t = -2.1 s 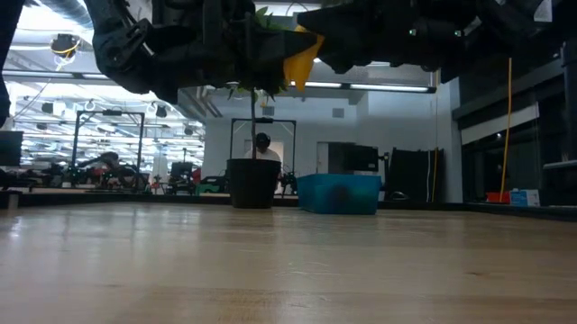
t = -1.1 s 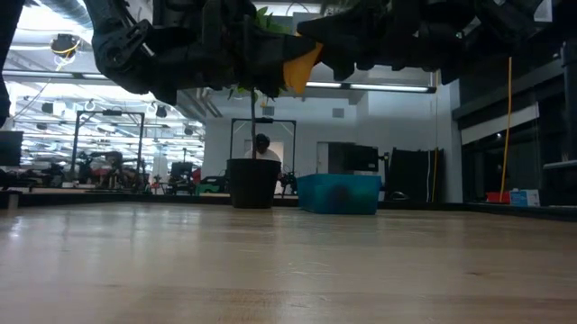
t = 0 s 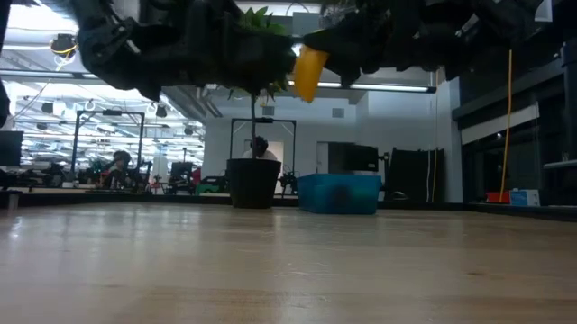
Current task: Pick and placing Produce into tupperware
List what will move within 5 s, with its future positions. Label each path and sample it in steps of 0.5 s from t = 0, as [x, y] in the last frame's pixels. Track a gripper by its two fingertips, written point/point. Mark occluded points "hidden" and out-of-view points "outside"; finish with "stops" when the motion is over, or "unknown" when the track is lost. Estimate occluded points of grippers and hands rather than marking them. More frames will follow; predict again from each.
yellow banana: [310, 67] [340, 82] [366, 97] [370, 108] [361, 116] [353, 124] [348, 139] [344, 147] [342, 164] hidden hidden
robot's left gripper: [306, 62]/[297, 46] [259, 52]/[243, 35] [259, 58]/[245, 41] [260, 70]/[250, 55] [260, 76]/[250, 62] [258, 91]/[247, 79] [257, 94]/[247, 82] [257, 95]/[246, 83] [255, 98]/[243, 86] [254, 104]/[241, 93] [254, 104]/[242, 95]
robot's right gripper: [303, 43]/[299, 53] [341, 62]/[339, 69] [355, 87]/[356, 92] [359, 98]/[363, 102] [354, 110]/[357, 114] [337, 118]/[341, 122] [331, 130]/[337, 136] [328, 142]/[337, 148] [327, 162]/[337, 167] [327, 176]/[340, 181] [314, 158]/[330, 166]

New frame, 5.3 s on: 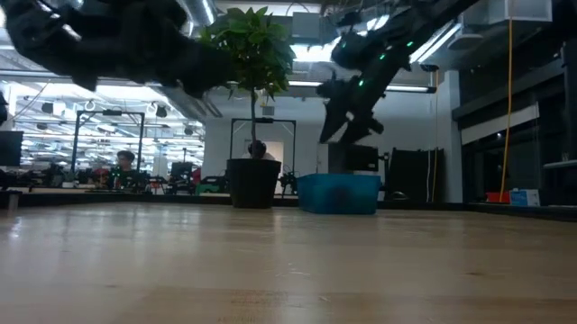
robot's left gripper: [244, 79]/[233, 64] [186, 47]/[170, 30] [170, 64]/[152, 51] [165, 80]/[148, 68] [165, 82]/[151, 71] [163, 109]/[151, 104] stops
robot's right gripper: [321, 144]/[336, 152] [353, 56]/[350, 77] [439, 13]/[414, 40] [486, 23]/[450, 50] [480, 42]/[449, 62] [467, 96]/[444, 109] [467, 104]/[444, 116] [467, 103]/[444, 116] [468, 73]/[446, 90] stops

